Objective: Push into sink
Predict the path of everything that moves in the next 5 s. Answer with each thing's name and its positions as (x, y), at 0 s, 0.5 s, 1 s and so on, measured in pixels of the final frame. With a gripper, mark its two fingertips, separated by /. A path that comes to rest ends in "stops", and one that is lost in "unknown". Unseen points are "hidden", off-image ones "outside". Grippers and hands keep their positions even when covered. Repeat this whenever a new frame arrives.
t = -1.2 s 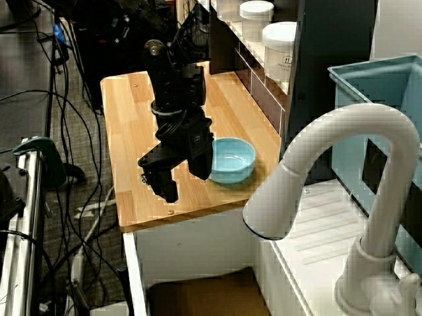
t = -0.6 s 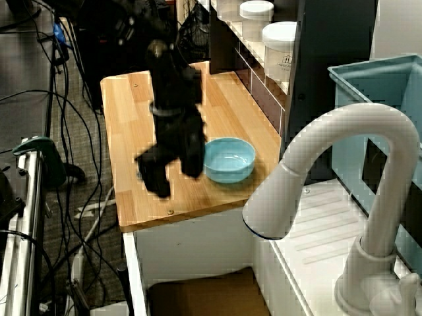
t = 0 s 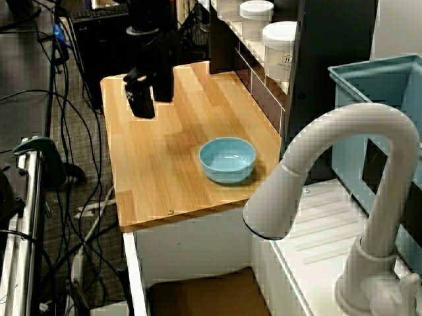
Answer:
light blue bowl: (228, 160) (228, 160) (228, 160) (228, 160) (228, 160) (227, 162) (225, 165) (223, 170) (222, 178) (222, 212) (230, 270)
black robot gripper: (147, 117)/(165, 101) (164, 96)/(173, 80) (177, 84)/(181, 68) (185, 103)/(187, 85) (198, 120)/(199, 100) (214, 136)/(214, 115) (227, 147)/(228, 125) (233, 152)/(235, 130) (235, 161)/(239, 137) (229, 186)/(238, 161) (218, 195)/(230, 169)

